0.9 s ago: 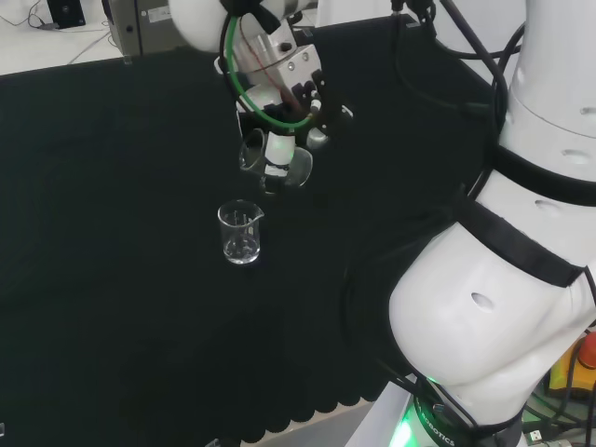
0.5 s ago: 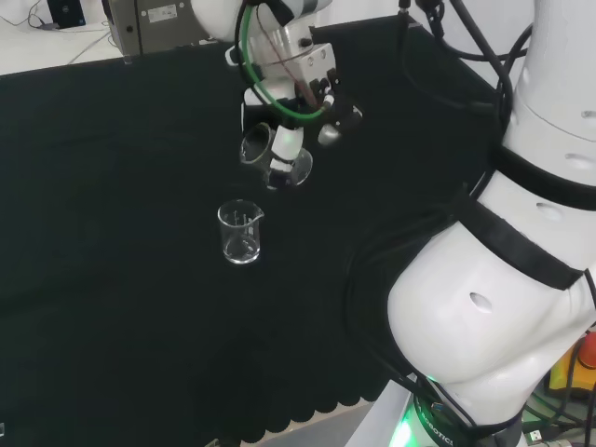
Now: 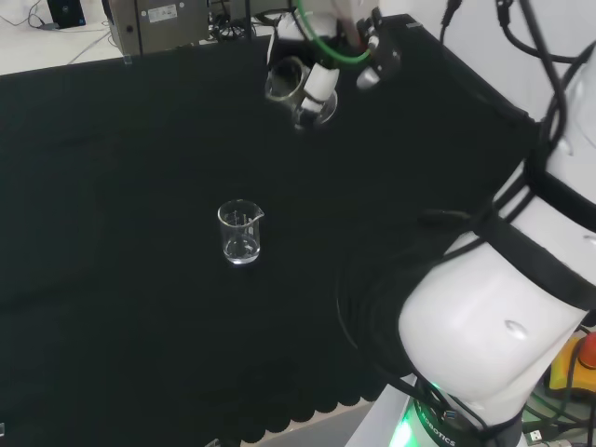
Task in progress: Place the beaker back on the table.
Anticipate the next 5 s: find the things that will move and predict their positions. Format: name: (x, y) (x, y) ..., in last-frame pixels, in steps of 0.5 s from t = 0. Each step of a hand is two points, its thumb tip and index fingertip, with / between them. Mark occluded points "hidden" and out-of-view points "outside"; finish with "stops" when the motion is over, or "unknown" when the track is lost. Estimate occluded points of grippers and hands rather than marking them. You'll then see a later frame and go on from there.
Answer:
clear glass beaker: (301, 92) (304, 62) (276, 110) (263, 152) (263, 158) (264, 163) (268, 166) (268, 166) (259, 165) stops
five-fingered robot hand: (302, 125)/(282, 82) (300, 93)/(286, 49) (276, 137)/(257, 95) (263, 175)/(244, 137) (262, 179)/(246, 144) (262, 182)/(247, 148) (265, 183)/(251, 150) (265, 184)/(248, 149) (258, 182)/(234, 144) (257, 174)/(230, 133) (250, 167)/(223, 123)

